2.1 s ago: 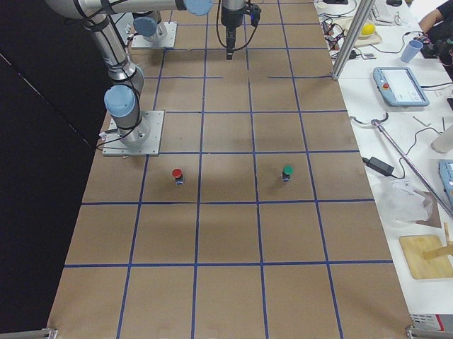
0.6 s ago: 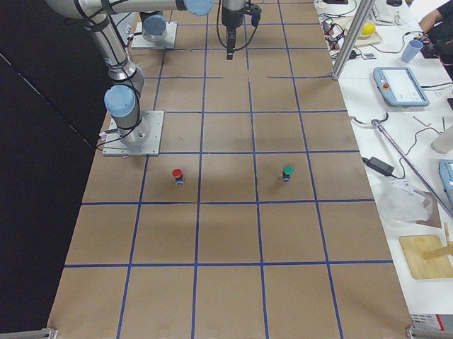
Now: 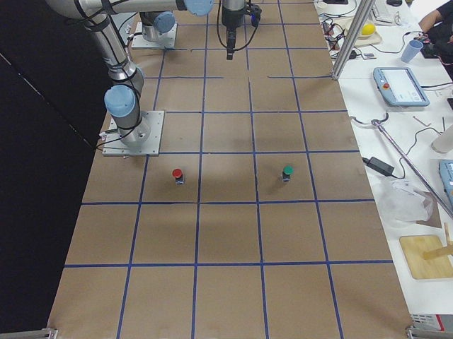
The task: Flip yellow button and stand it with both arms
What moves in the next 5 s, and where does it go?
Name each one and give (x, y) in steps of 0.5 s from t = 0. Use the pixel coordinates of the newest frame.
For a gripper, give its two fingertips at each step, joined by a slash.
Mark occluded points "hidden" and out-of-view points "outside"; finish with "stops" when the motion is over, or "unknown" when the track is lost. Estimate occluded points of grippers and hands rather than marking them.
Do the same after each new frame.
robot's left gripper: outside (231, 2)/(228, 8) (231, 6)/(228, 12) (231, 6)/(228, 13) (231, 7)/(228, 13) (230, 8)/(228, 14) (230, 9)/(228, 14) (230, 10)/(229, 13) (232, 10)/(231, 13) (235, 18)/(234, 19) (236, 18)/(236, 15)
robot's right gripper: (230, 47)/(229, 60) (230, 47)/(229, 60) (230, 47)/(229, 61) (230, 48)/(229, 61) (230, 48)/(229, 61) (230, 49)/(229, 62) (231, 51)/(228, 64) (233, 52)/(228, 65) (245, 52)/(234, 64) (255, 39)/(239, 51) (263, 34)/(245, 46)

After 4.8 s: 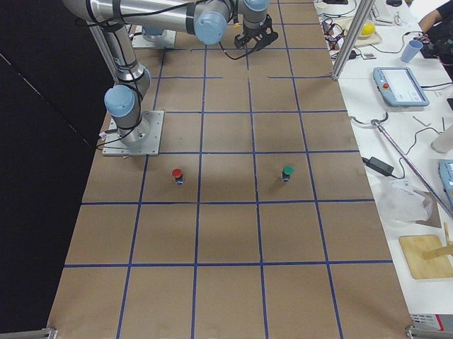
robot's left gripper: (236, 19)/(235, 18) (237, 10)/(237, 4) (233, 1)/outside outside outside outside outside outside outside (229, 1)/outside (231, 2)/outside
robot's right gripper: (262, 36)/(244, 47) (265, 27)/(245, 36) (263, 14)/(243, 23) (255, 8)/(236, 17) (250, 2)/(231, 12) outside/(228, 9) outside/(225, 8) outside/(227, 7) (239, 1)/(230, 6) (239, 1)/(231, 6) (247, 11)/(239, 16)

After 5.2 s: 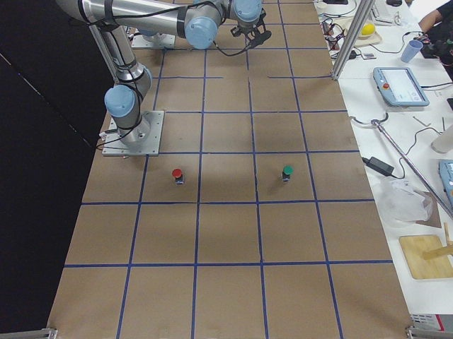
yellow push button: hidden hidden (251, 131) (253, 143) (252, 159) (247, 164) (241, 169) (239, 170) stops
robot's left gripper: (234, 9)/outside (241, 16)/(245, 9) (244, 7)/(249, 10) outside outside outside outside outside stops
robot's right gripper: (253, 27)/(244, 32) (251, 70)/(243, 76) (253, 112)/(246, 116) (261, 145)/(254, 148) (258, 161)/(250, 163) (250, 163)/(243, 166) (246, 168)/(238, 170) (245, 171)/(237, 173) (245, 171)/(237, 173) (245, 171)/(236, 173) (248, 169)/(233, 173)

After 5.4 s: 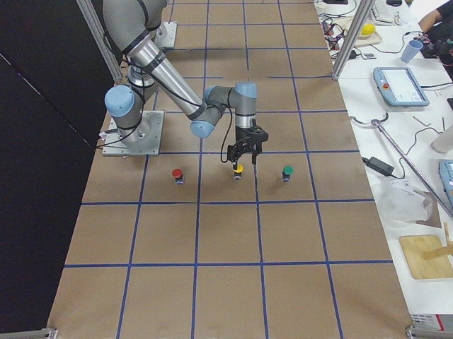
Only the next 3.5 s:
robot's right gripper: (253, 166)/(235, 171) (262, 157)/(246, 163) (264, 123)/(249, 131) (256, 75)/(246, 86) (238, 50)/(234, 63) (231, 49)/(229, 63) stops

